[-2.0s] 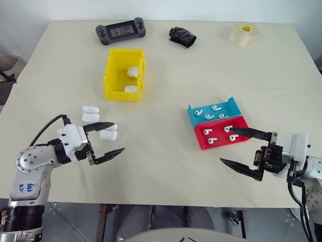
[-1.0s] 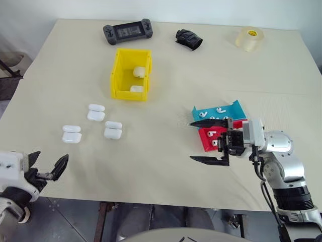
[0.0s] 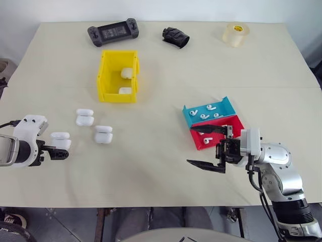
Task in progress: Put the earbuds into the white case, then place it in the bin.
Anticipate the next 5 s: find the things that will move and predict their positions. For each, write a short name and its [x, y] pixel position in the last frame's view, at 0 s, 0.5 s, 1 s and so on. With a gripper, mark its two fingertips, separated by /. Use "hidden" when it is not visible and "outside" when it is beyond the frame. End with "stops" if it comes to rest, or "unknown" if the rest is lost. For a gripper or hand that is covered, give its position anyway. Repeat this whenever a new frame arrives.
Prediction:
white earbud charging case: [61, 141] [61, 141] [61, 141] [90, 135] [125, 128] [162, 145] [190, 151] [191, 152] [193, 153] stops
white earbud: [229, 137] [229, 137] [229, 137] [231, 138] [234, 139] stops
white earbud: [211, 108] [211, 108] [211, 108] [213, 108] [217, 109] stops
yellow plastic bin: [118, 76] [118, 76] [119, 77] [121, 77] [126, 76] stops
red and teal tray: [215, 124] [215, 124] [215, 124] [217, 125] [220, 126] stops
left gripper: [60, 150]/[69, 154] [65, 143]/[75, 145] [65, 142]/[75, 144] [92, 133]/[102, 141] [125, 121]/[137, 137] [166, 134]/[169, 157] [193, 140]/[196, 164] [194, 141]/[197, 165] [196, 142]/[198, 167] stops
right gripper: [190, 128]/[187, 160] [189, 132]/[186, 163] [188, 131]/[184, 161] [202, 128]/[195, 158] [218, 124]/[209, 152] [263, 133]/[249, 159] [273, 138]/[258, 162] [247, 123]/[238, 149] [240, 123]/[237, 146] [238, 129]/[239, 146] [235, 132]/[238, 146]

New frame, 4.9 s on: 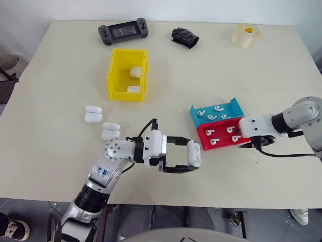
white earbud charging case: [194, 154] [193, 155] [193, 156] [187, 151] [182, 147] [182, 142] stops
white earbud: [236, 138] [235, 138] [234, 139] [218, 120] [205, 113] [190, 128] [188, 130] [190, 132] [191, 133] stops
left gripper: [197, 142]/[199, 167] [196, 143]/[198, 169] [196, 144]/[198, 170] [190, 139]/[193, 166] [186, 135]/[188, 163] [186, 130]/[188, 159] [187, 130]/[189, 158] stops
right gripper: [235, 132]/[238, 147] [233, 134]/[236, 145] [232, 135]/[233, 143] [219, 115]/[216, 124] [202, 108]/[199, 118] [188, 123]/[185, 133] [187, 124]/[182, 133] [189, 125]/[185, 135] [190, 128]/[186, 137] [195, 118]/[186, 138] [200, 113]/[189, 140]

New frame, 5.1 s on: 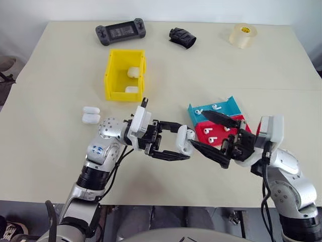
white earbud charging case: [185, 141] [182, 144] [186, 147] [187, 146] [187, 146] [187, 146] stops
white earbud: [190, 135] [186, 139] [190, 142] [190, 141] [190, 140] [190, 140] stops
white earbud: [216, 107] [216, 107] [214, 107] [215, 107] [213, 106] [211, 105] [210, 105] [211, 104] [222, 108] stops
yellow plastic bin: [125, 75] [124, 76] [123, 76] [122, 75] [120, 75] stops
left gripper: [189, 128]/[191, 157] [186, 132]/[187, 161] [189, 136]/[192, 163] [190, 135]/[194, 161] [190, 135]/[194, 161] [190, 135]/[194, 161] stops
right gripper: [201, 112]/[190, 140] [252, 113]/[236, 137] [246, 97]/[233, 119] [220, 88]/[213, 106] [215, 94]/[212, 108] [211, 99]/[211, 109] [207, 101]/[208, 108] [207, 103]/[208, 106] [222, 95]/[223, 108] [220, 99]/[221, 113] [221, 102]/[222, 115]

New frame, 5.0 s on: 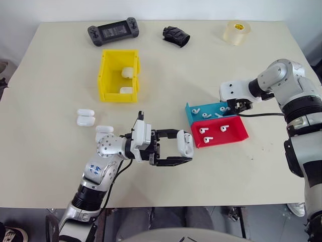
white earbud charging case: [185, 144] [184, 144] [184, 144] [185, 143] [188, 142] [191, 142] [191, 141] [191, 142] [191, 138] [179, 144] [179, 142]
white earbud: [188, 138] [187, 138] [187, 138] [188, 137] [192, 136] [195, 136] [195, 136] [195, 136] [195, 133] [182, 139] hidden
white earbud: [224, 109] [223, 109] [221, 95] [226, 82] [225, 105] [196, 137] [198, 144] [194, 146] [194, 144] [180, 149] hidden
yellow plastic bin: [119, 76] [118, 76] [119, 76] [122, 75] [125, 75] [125, 76] [125, 76] [125, 76] [126, 75] stops
red and teal tray: [216, 123] [216, 123] [216, 123] [218, 124] [220, 124] stops
left gripper: [188, 133]/[192, 159] [188, 133]/[192, 159] [187, 133]/[191, 159] [188, 131]/[191, 158] [191, 130]/[193, 158] [194, 130]/[197, 158] [194, 130]/[197, 158] [194, 130]/[196, 158] [194, 127]/[197, 154] [183, 135]/[181, 156] [184, 134]/[181, 154]
right gripper: [221, 102]/[222, 115] [220, 104]/[222, 112] [219, 91]/[219, 98] [226, 77]/[223, 84] [226, 100]/[222, 107] [197, 132]/[193, 141] [200, 139]/[196, 147] [195, 141]/[191, 150] [200, 138]/[189, 159] [219, 129]/[213, 139] [186, 133]/[184, 137]

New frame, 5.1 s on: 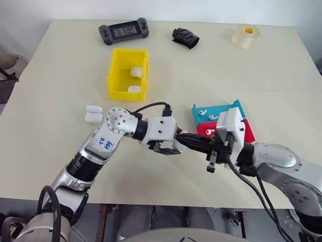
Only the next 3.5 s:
white earbud charging case: [180, 142] [182, 137] [140, 89] [129, 71] [138, 87] [109, 110] [120, 99] [132, 89]
yellow plastic bin: [128, 75] [128, 74] [129, 75] [127, 75] [143, 85] [103, 113] [118, 101] [133, 90]
left gripper: [184, 133]/[181, 153] [185, 128]/[184, 148] [136, 83]/[148, 97] [124, 69]/[138, 74] [131, 70]/[149, 85] [90, 99]/[107, 118] [108, 92]/[123, 105] [125, 86]/[135, 94]
right gripper: [177, 135]/[176, 138] [189, 138]/[188, 140] [231, 111]/[220, 126] [241, 113]/[220, 136] [239, 114]/[219, 138] [236, 113]/[221, 136] [232, 114]/[217, 136] [232, 114]/[217, 135]

